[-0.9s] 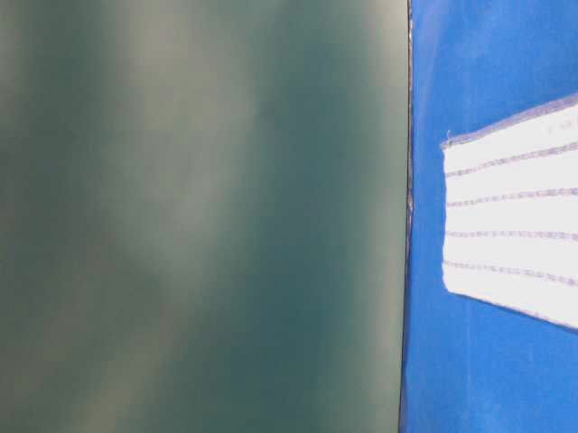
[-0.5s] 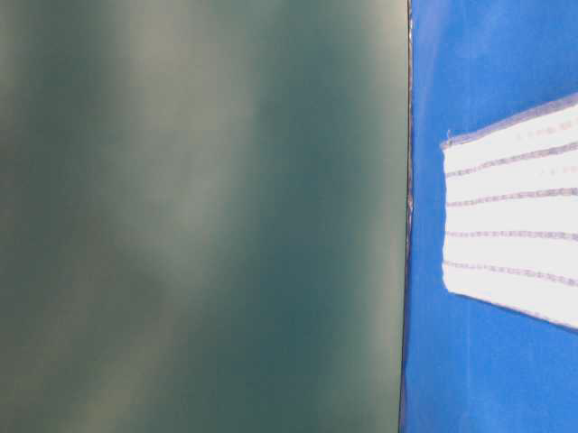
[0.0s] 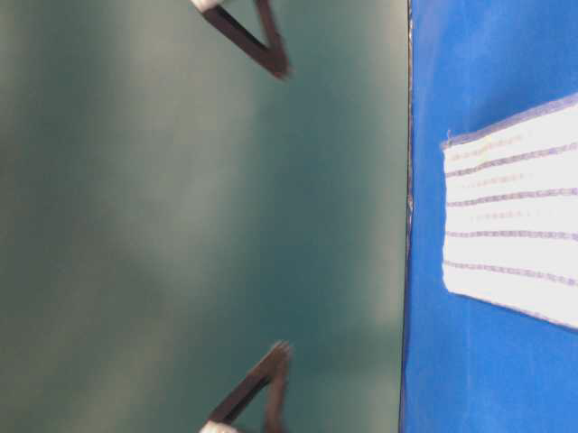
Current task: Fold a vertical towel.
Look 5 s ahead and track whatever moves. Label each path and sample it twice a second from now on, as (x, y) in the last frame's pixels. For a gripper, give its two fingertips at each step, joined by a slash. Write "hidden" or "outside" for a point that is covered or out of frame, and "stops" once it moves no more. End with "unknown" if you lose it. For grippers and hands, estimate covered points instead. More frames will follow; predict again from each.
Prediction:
white towel with blue stripes: (518, 214) (518, 214) (518, 214) (512, 214) (492, 212) (468, 209) (464, 207) (496, 206) (536, 206) (539, 207) (538, 210)
left gripper: (280, 344)/(288, 345) (403, 279)/(410, 283) (452, 264)/(462, 268) (445, 261)/(451, 264) (408, 268)/(413, 270) (356, 265)/(362, 268) (363, 275)/(370, 278) (452, 296)/(460, 301) (543, 313)/(556, 319) (551, 315)/(575, 324) (513, 313)/(564, 336)
right gripper: (282, 78)/(288, 75) (417, 150)/(424, 147) (453, 157)/(460, 154) (441, 154)/(446, 152) (391, 153)/(396, 151) (335, 149)/(340, 146) (332, 134)/(339, 131) (412, 113)/(420, 109) (510, 102)/(519, 97) (542, 108)/(554, 103) (517, 106)/(558, 85)

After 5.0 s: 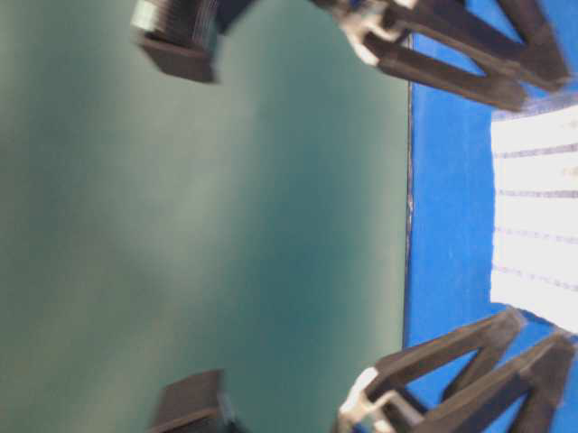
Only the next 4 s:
left gripper: (517, 312)/(567, 336) (254, 383)/(266, 394) outside outside outside outside outside outside outside
right gripper: (520, 106)/(562, 86) (265, 49)/(277, 39) outside outside outside outside outside outside outside

